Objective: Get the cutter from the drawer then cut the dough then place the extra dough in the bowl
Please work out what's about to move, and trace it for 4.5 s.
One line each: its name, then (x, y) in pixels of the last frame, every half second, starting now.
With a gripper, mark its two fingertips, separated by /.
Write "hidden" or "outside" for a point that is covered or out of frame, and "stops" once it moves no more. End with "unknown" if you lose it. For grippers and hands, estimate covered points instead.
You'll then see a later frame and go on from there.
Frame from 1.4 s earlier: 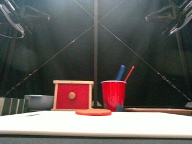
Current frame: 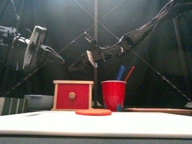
red drawer with wooden knob: (73, 96) (73, 96) (72, 96) (72, 96) (72, 96) (72, 96) (72, 96) (70, 96) (68, 96) (66, 96)
robot's left gripper: (60, 61)/(60, 60) (68, 73)/(69, 72) (65, 82)/(70, 73) (59, 94)/(70, 80) (59, 101)/(71, 87) (63, 101)/(74, 88) (65, 99)/(73, 89) (61, 100)/(70, 89) (57, 99)/(67, 88) (54, 99)/(66, 88)
robot's right gripper: (71, 66)/(71, 66) (69, 76)/(69, 76) (67, 81)/(67, 81) (66, 81)/(66, 81) stops

